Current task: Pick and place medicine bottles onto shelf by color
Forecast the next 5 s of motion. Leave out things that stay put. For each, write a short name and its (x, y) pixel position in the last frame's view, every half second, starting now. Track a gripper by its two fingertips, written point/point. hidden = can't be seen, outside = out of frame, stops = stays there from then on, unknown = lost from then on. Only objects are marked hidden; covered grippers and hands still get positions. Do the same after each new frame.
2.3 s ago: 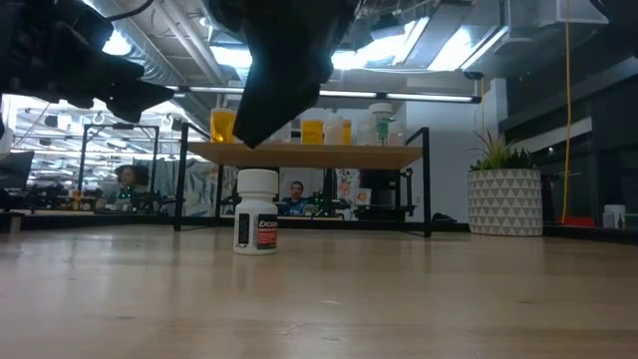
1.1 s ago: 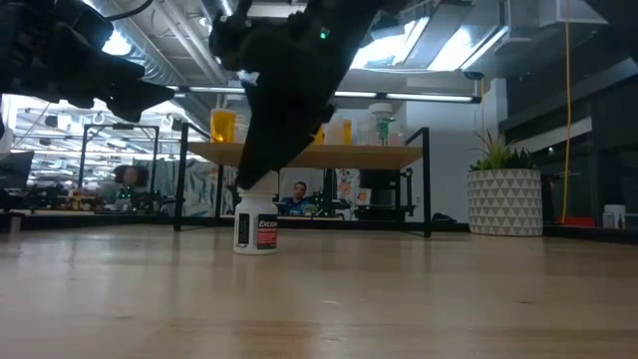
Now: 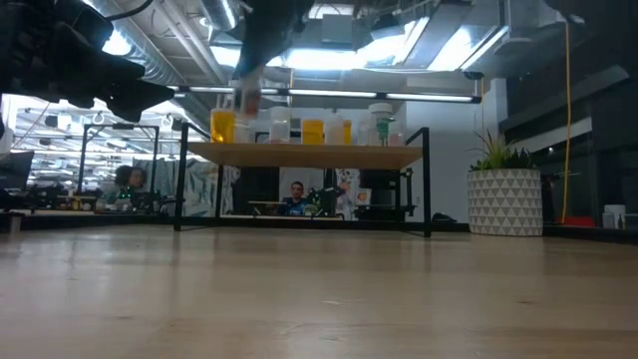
white Excedrin bottle: (247, 92) (268, 86) (289, 80) (311, 78) (310, 104) (312, 126) stops
robot's right gripper: (241, 79)/(248, 79) (270, 71)/(277, 71) (288, 94)/(294, 97) (306, 65)/(312, 70) (303, 94)/(307, 99) (306, 117)/(312, 121) (303, 114)/(312, 120) (293, 86)/(305, 96) (249, 79)/(259, 94) (258, 123)/(273, 127) (266, 130)/(281, 132)

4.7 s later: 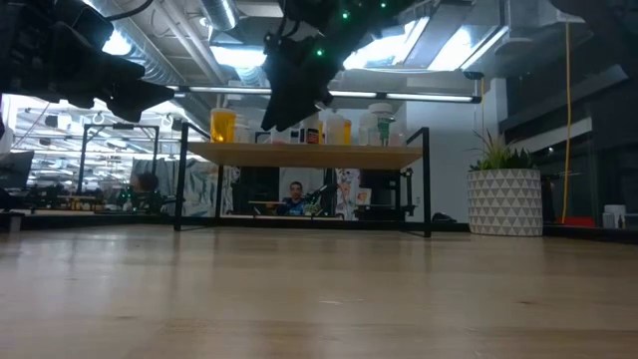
robot's right gripper: (263, 127)/(277, 129) (270, 127)/(285, 130) (333, 119)/(329, 124) (386, 136)/(379, 145) (466, 119)/(450, 136) (512, 85)/(488, 106) (523, 87)/(500, 108) (516, 77)/(493, 99) stops

